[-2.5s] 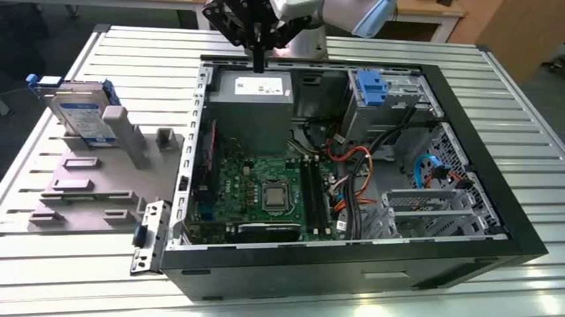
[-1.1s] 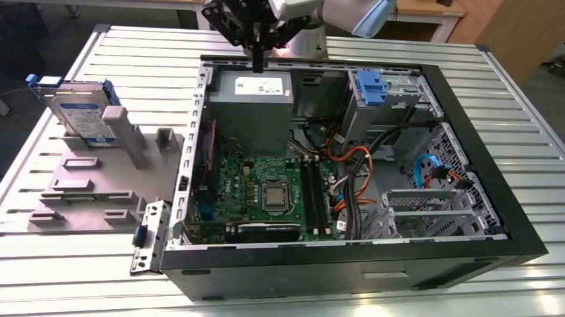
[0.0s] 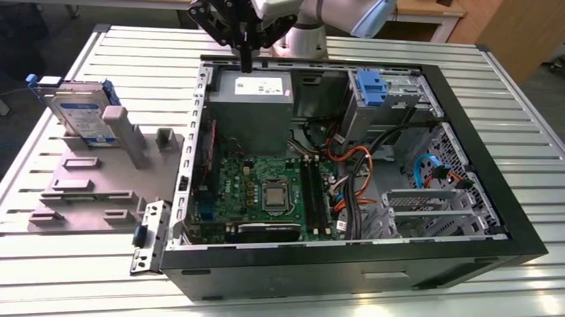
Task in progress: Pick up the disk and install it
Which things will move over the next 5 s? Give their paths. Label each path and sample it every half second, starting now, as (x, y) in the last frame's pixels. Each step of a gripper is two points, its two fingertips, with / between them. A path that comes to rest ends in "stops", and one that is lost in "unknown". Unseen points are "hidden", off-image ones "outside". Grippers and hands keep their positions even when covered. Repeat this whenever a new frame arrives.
gripper: (251, 77)/(251, 77) (247, 77)/(246, 77) (243, 77)/(243, 77) (243, 77)/(242, 77) (242, 77)/(241, 77) (241, 77)/(240, 77) (241, 77)/(240, 77) (238, 77)/(238, 77) (235, 77)/(234, 77) (231, 77)/(231, 77) (228, 77)/(227, 77)

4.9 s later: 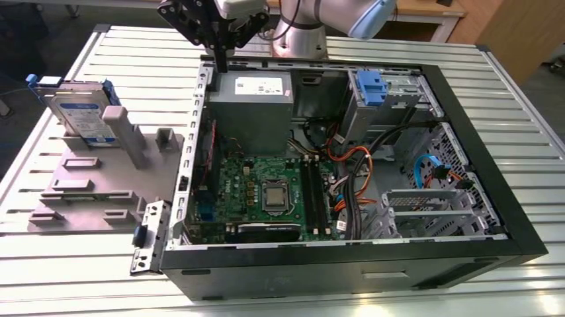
gripper: (229, 77)/(228, 77) (226, 78)/(225, 78) (223, 78)/(223, 78) (220, 78)/(220, 78) (217, 78)/(216, 78) (214, 78)/(213, 78) (211, 78)/(211, 78) (209, 78)/(208, 78) (206, 78)/(206, 78) (203, 78)/(203, 78) (197, 79)/(197, 79)

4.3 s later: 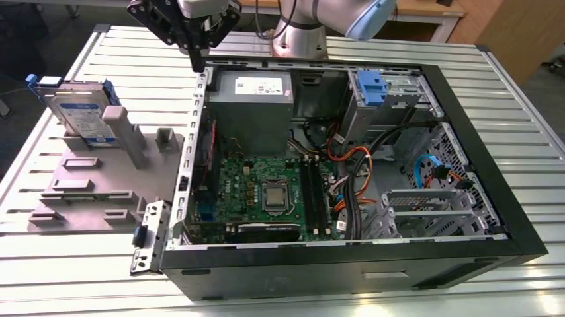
gripper: (205, 78)/(204, 78) (200, 79)/(200, 79) (193, 79)/(193, 79) (187, 79)/(187, 79) (179, 80)/(179, 80) (174, 80)/(174, 80) (173, 80)/(173, 80) (173, 80)/(172, 80) (172, 80)/(171, 80) (170, 80)/(169, 80) (166, 81)/(166, 81)

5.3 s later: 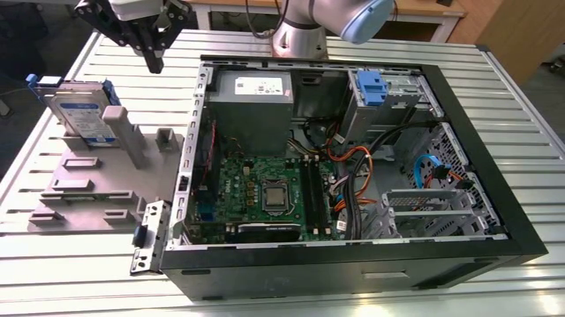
gripper: (163, 81)/(163, 81) (156, 80)/(155, 80) (149, 80)/(149, 80) (145, 80)/(145, 80) (145, 80)/(144, 80) (144, 80)/(144, 80) (141, 81)/(141, 81) (137, 81)/(136, 81) (133, 82)/(133, 82) stops

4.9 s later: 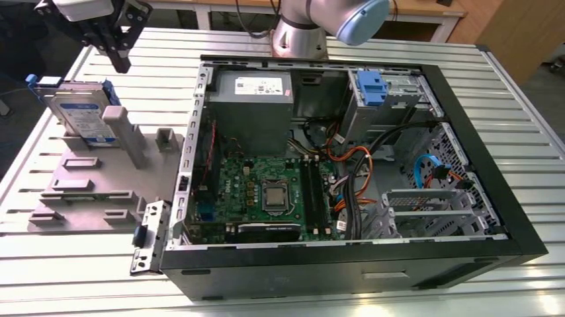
gripper: (131, 82)/(130, 82) (128, 82)/(127, 82) (123, 83)/(123, 83) (121, 83)/(120, 83) (120, 83)/(119, 83) (120, 83)/(119, 83) (118, 84)/(118, 84) (118, 84)/(118, 84) (118, 84)/(117, 84) (115, 84)/(115, 84) (110, 85)/(110, 85)

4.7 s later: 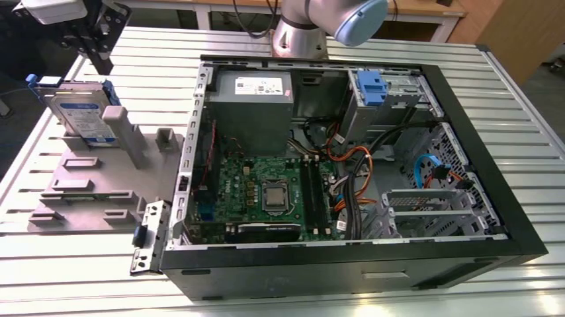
gripper: (114, 84)/(113, 84) (107, 85)/(107, 85) (100, 85)/(100, 85) (95, 86)/(95, 86) (89, 86)/(88, 86) (83, 87)/(82, 87) (78, 87)/(78, 87) stops

